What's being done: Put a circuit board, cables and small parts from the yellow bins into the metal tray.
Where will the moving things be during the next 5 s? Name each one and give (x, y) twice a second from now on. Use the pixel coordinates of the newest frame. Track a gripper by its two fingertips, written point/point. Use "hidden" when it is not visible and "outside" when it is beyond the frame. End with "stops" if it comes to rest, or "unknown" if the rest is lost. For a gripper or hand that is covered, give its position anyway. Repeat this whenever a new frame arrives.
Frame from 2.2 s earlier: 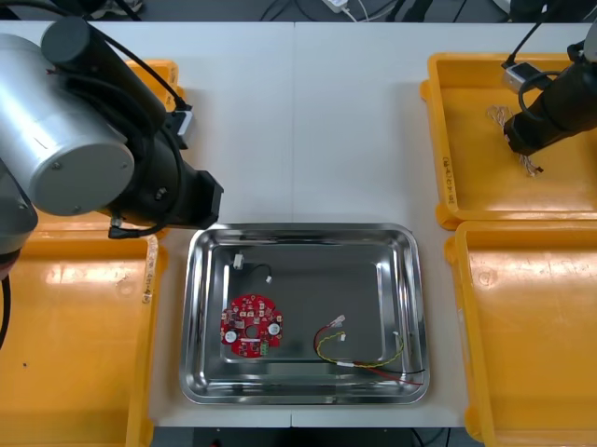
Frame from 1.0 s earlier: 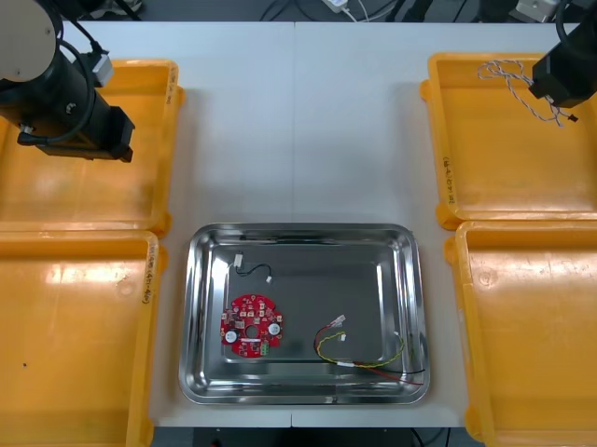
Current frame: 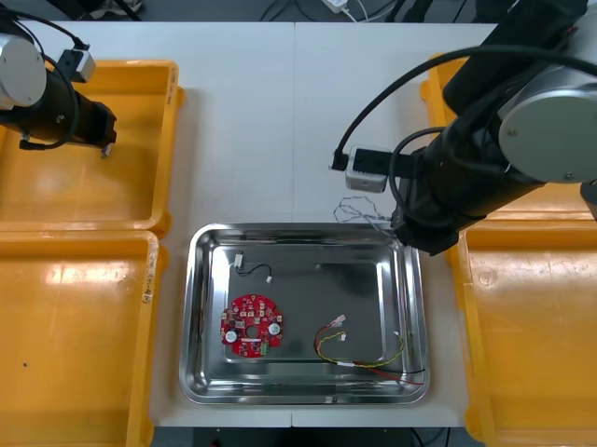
blue and white twisted cable: (373, 221) (351, 256) (339, 274) stops
robot's left gripper: (111, 138)/(83, 135) (117, 145)/(89, 141) (121, 144)/(93, 140) (122, 146)/(95, 143) (123, 150)/(96, 147) (112, 149)/(108, 148) (113, 150)/(107, 149) (100, 155)/(94, 154) (102, 154)/(96, 152) (133, 155)/(126, 154) (183, 178)/(176, 177)
robot's right gripper: (395, 221)/(395, 221) (363, 252)/(363, 252) (346, 273)/(346, 272) (348, 273)/(348, 272) (351, 287)/(350, 256) (370, 289)/(369, 257) (383, 239)/(393, 207) (436, 202)/(458, 176) (496, 164)/(529, 153) (558, 171)/(595, 166) (567, 191)/outside

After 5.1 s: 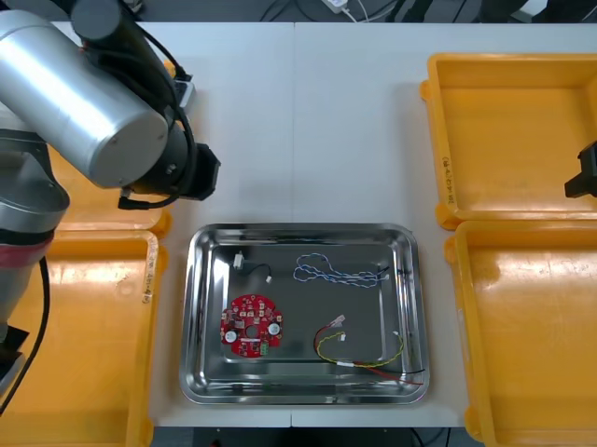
robot's left gripper: (194, 183)/(187, 182) (247, 218)/(240, 217) (266, 245)/(259, 244) (266, 249)/(260, 249) (265, 257)/(259, 256) (276, 260)/(250, 258) (278, 261)/(247, 258) (271, 253)/(239, 251) (219, 234)/(185, 234) (160, 204)/(125, 206) (83, 216)/(46, 213)

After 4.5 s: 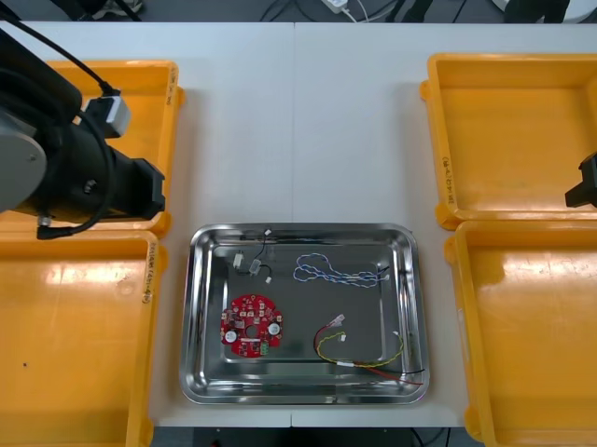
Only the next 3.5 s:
robot's left gripper: (160, 204)/(125, 206) (83, 216)/(46, 213) (34, 229)/outside (5, 236)/outside (3, 239)/outside (7, 235)/outside stops

